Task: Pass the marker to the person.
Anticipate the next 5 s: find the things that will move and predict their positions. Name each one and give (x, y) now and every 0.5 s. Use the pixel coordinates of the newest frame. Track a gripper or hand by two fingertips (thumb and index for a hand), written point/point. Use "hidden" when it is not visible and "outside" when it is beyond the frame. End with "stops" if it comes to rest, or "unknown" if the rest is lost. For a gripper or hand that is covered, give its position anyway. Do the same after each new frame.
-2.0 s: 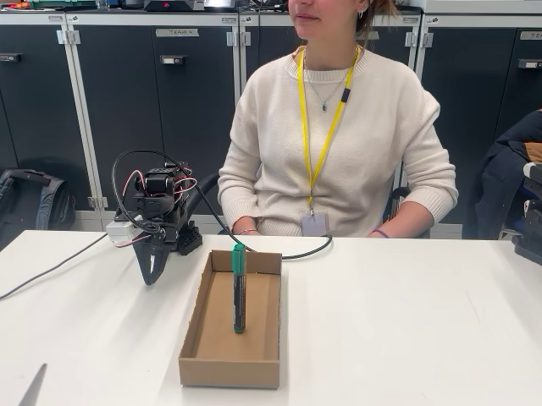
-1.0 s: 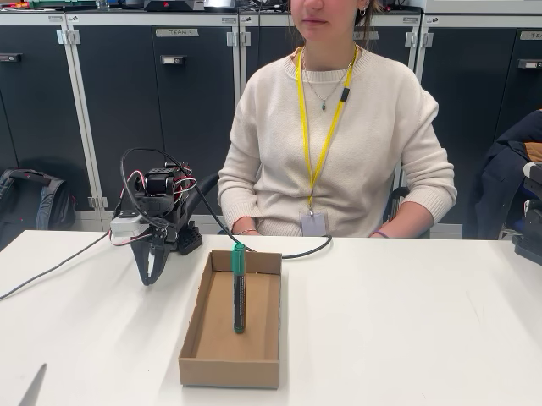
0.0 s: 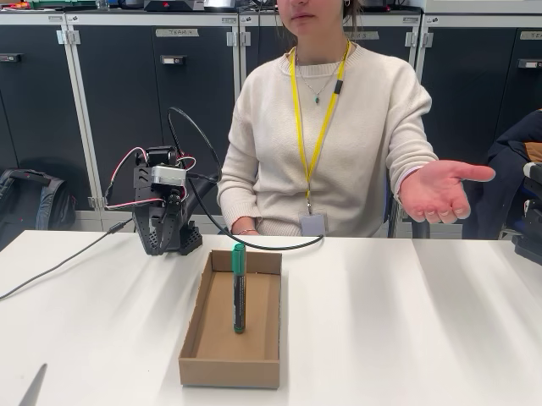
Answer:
person's hand: (495, 174)/(464, 215) (485, 159)/(459, 210) (485, 151)/(459, 205) (482, 148)/(457, 204) (478, 147)/(454, 203) (474, 151)/(450, 206) (470, 156)/(445, 210) (466, 157)/(442, 210) (463, 155)/(442, 207) (459, 151)/(439, 202) (454, 147)/(434, 197)
gripper: (152, 257)/(159, 257) (161, 247)/(169, 248) (193, 246)/(202, 245) (207, 258)/(215, 257) (212, 257)/(222, 256) (214, 257)/(225, 255) (221, 263)/(232, 261) (233, 264)/(243, 262) stops

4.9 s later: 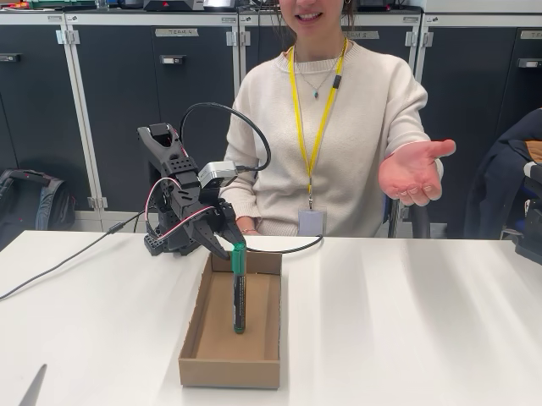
green-capped marker: (240, 288) (240, 288) (240, 288) (240, 288) (240, 289) (240, 289) (240, 289) (239, 290) (242, 283) (254, 254) (279, 196)
person's hand: (455, 146)/(435, 197) (451, 149)/(430, 198) (451, 150)/(431, 198) (449, 150)/(430, 199) (448, 151)/(428, 199) (447, 152)/(426, 199) (448, 155)/(425, 201) (449, 157)/(425, 202) (447, 158)/(423, 203) (437, 167)/(406, 210) (437, 157)/(408, 200)
gripper: (231, 263)/(244, 260) (233, 266)/(246, 263) (235, 266)/(248, 263) (235, 265)/(249, 262) (236, 261)/(251, 258) (236, 261)/(251, 258) (237, 259)/(253, 256) (235, 263)/(242, 262) (237, 263)/(244, 261) (256, 225)/(262, 223) (271, 146)/(277, 144)

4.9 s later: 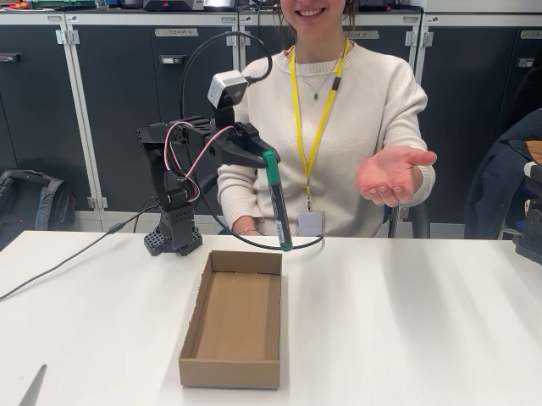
green-capped marker: (278, 200) (282, 176) (310, 192) (337, 179) (357, 181) (377, 184) (389, 182) (388, 185) (380, 194) stops
person's hand: (435, 157)/(406, 200) (442, 158)/(414, 200) (439, 162)/(411, 205) (440, 166)/(412, 208) (435, 168)/(407, 210) (430, 171)/(403, 212) (427, 172)/(398, 213) (424, 177)/(396, 213) (416, 187)/(395, 216) (418, 186)/(397, 211) (427, 180)/(392, 205)
gripper: (270, 165)/(276, 162) (262, 160)/(268, 154) (282, 187)/(286, 179) (309, 175)/(312, 167) (341, 173)/(343, 164) (356, 171)/(358, 163) (375, 176)/(377, 169) (364, 174)/(365, 168) (343, 199)/(345, 194) (336, 198)/(340, 187) (336, 147)/(341, 131)

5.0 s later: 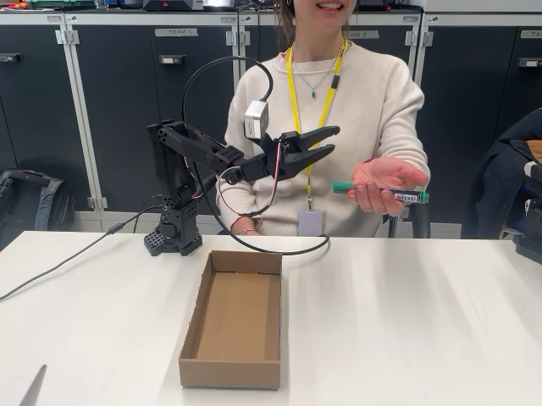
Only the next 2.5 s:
person's hand: (427, 180)/(392, 205) (425, 181)/(388, 185) (425, 183)/(387, 187) stops
gripper: (336, 147)/(341, 131) (281, 157)/(303, 139) (179, 236)/(212, 221) (182, 239)/(212, 225) stops

